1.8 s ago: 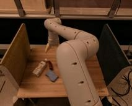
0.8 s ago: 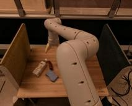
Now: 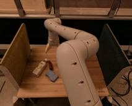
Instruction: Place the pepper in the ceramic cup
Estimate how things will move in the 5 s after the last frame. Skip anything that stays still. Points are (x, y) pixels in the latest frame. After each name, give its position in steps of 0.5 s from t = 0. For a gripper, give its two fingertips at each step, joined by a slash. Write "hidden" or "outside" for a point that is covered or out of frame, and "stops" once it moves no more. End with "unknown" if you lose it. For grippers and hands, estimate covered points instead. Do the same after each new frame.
robot's right gripper: (48, 54)/(61, 52) (47, 56)/(60, 54) (46, 62)/(58, 58) (46, 62)/(58, 58) (47, 65)/(59, 61) (48, 67)/(59, 63) (48, 69)/(59, 65) (48, 68)/(59, 65) (47, 66)/(57, 61) (45, 68)/(56, 63) (48, 69)/(53, 67)

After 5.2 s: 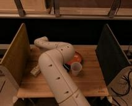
robot's right gripper: (50, 69)/(52, 67) (52, 66)/(52, 66) (54, 60)/(55, 59) (61, 55)/(62, 54) (71, 55)/(72, 55) (70, 55)/(71, 55) (71, 59)/(72, 59) (74, 62)/(75, 62) (76, 66)/(77, 66) (74, 66)/(81, 65) (69, 66)/(82, 63)

